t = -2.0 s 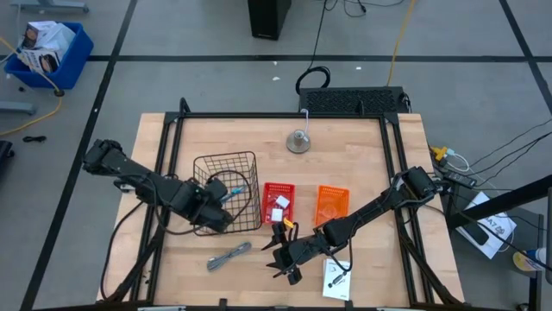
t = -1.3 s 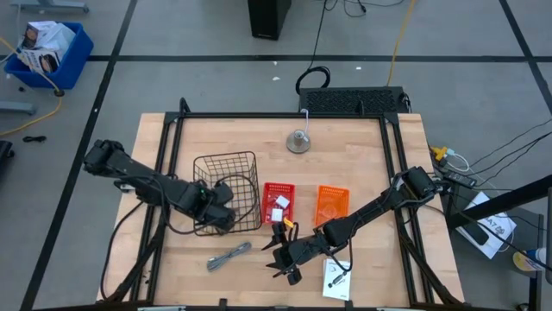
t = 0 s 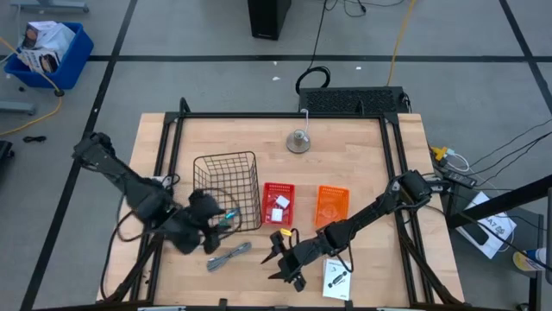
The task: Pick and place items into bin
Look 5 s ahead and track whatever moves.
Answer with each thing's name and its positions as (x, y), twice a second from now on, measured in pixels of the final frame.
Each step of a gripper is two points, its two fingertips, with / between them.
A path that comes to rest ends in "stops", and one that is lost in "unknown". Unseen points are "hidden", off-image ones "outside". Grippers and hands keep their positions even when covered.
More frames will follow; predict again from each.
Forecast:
bundled grey cable: (229, 257) (229, 257) (229, 257) (229, 257) (229, 257) (229, 257) (229, 256) (229, 256) (238, 267) (243, 267) (242, 247)
robot's left gripper: (227, 212)/(233, 225) (226, 238)/(228, 255) (223, 246)/(224, 264) (225, 260)/(226, 276) (220, 280)/(224, 295) (210, 264)/(217, 276) (212, 262)/(218, 274) (215, 269)/(215, 270) (223, 281)/(223, 281) (226, 281)/(227, 281) (229, 268)/(229, 269)
robot's right gripper: (267, 278)/(261, 264) (253, 276)/(247, 263) (244, 266)/(242, 252) (248, 293)/(243, 279) (257, 285)/(253, 270) (258, 283)/(253, 269) (257, 283)/(253, 269) (258, 283)/(253, 269) (256, 281)/(253, 267) (262, 282)/(258, 268) (262, 272)/(262, 262)

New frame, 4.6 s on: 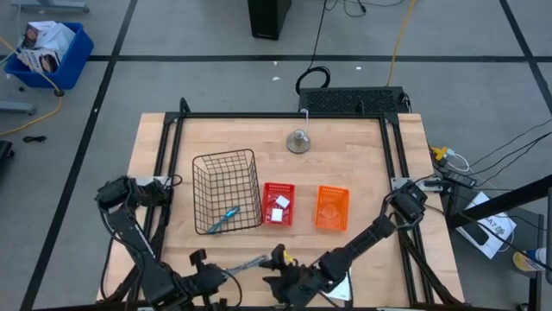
bundled grey cable: (244, 266) (241, 242) (239, 217) (229, 199) (218, 182) (221, 193) (223, 200) stops
robot's left gripper: (226, 277)/(227, 278) (229, 263)/(230, 263) (222, 233)/(223, 234) (220, 206)/(220, 206) (209, 195)/(211, 195) (219, 195)/(221, 196) (228, 192)/(230, 194) (243, 214)/(244, 217) (254, 251)/(254, 256) (263, 253)/(263, 257) (271, 250)/(271, 254)
robot's right gripper: (262, 277)/(259, 265) (261, 273)/(261, 263) (260, 273)/(260, 263) (260, 275)/(260, 265) (260, 275)/(260, 265) (259, 274)/(260, 264) (259, 274)/(260, 263) (263, 266)/(265, 256) (274, 280)/(274, 270) (304, 267)/(304, 257) (323, 276)/(323, 267)

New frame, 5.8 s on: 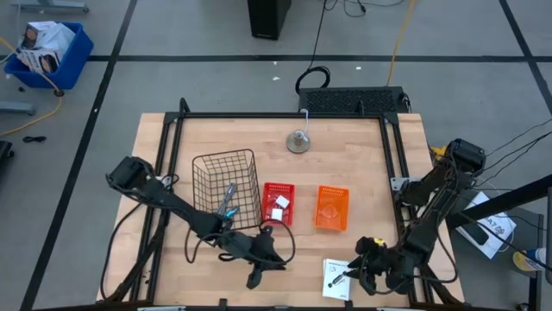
robot's left gripper: (286, 266)/(286, 269) (289, 265)/(289, 269) (288, 264)/(288, 268) (287, 266)/(287, 269) (294, 263)/(293, 266) (294, 275)/(293, 279) (293, 272)/(292, 276) (300, 271)/(300, 271) (308, 270)/(308, 270) (315, 276)/(315, 276) (321, 277)/(321, 277)

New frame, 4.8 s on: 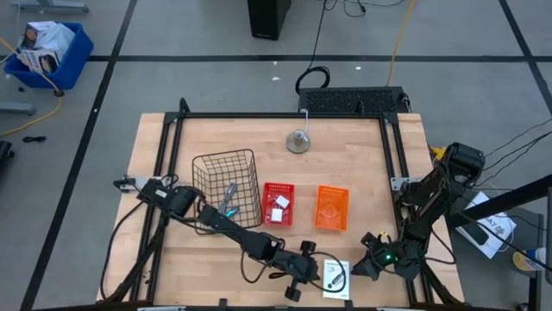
white box with black picture: (336, 279) (336, 279) (336, 279) (338, 280) (346, 280) (352, 281) stops
green and white box: hidden hidden hidden hidden (325, 283) (325, 286) (329, 289) (332, 291) stops
robot's left gripper: (320, 279)/(320, 279) (319, 273)/(318, 273) (323, 270)/(323, 270) (326, 274)/(326, 274) (324, 276)/(324, 276) (324, 273)/(324, 273) (325, 277)/(325, 278) (328, 283)/(328, 283) (330, 283)/(330, 284) stops

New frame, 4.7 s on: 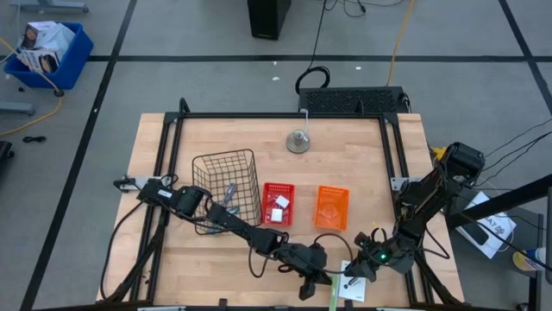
green and white box: (335, 293) (336, 293) (336, 292) (336, 292) (336, 291) (336, 291) (336, 291) (336, 290) (332, 289) (324, 286) (320, 280)
robot's left gripper: (331, 284)/(331, 284) (332, 284)/(332, 284) (332, 284)/(332, 284) (333, 283)/(333, 285) (334, 283)/(334, 284) (334, 282)/(334, 284) (335, 280)/(335, 282) (335, 280)/(335, 282) (335, 279)/(335, 281) (331, 288)/(331, 290) (316, 273)/(316, 275)
robot's right gripper: (344, 276)/(345, 271) (346, 281)/(344, 275) (345, 284)/(341, 274) (343, 285)/(336, 274) (340, 281)/(333, 271) (340, 281)/(333, 271) (341, 279)/(334, 269) (340, 284)/(332, 275) (338, 286)/(333, 281) (334, 282)/(332, 280) (328, 277)/(326, 274)

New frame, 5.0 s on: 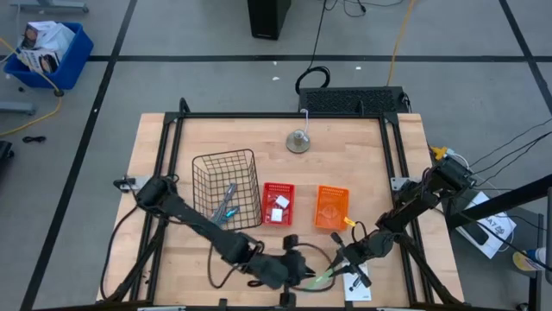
green and white box: (320, 280) (317, 276) (312, 227) (321, 207) (332, 200) (331, 202) (331, 204) (334, 204) (341, 203) (336, 202) (334, 196)
robot's left gripper: (316, 273)/(316, 275) (284, 257)/(284, 259) (251, 246)/(250, 249) (250, 249)/(249, 251) (250, 249)/(249, 251) (250, 249)/(249, 251) (250, 249)/(249, 251) (250, 249)/(250, 251) (250, 248)/(250, 250) stops
robot's right gripper: (328, 277)/(326, 274) (326, 273)/(324, 271) (322, 230)/(322, 227) (328, 211)/(329, 208) (343, 206)/(344, 204) (343, 209)/(344, 206) (342, 211)/(343, 208) (345, 208)/(346, 206) (349, 206)/(350, 204) (342, 203)/(343, 201) (337, 195)/(338, 193)

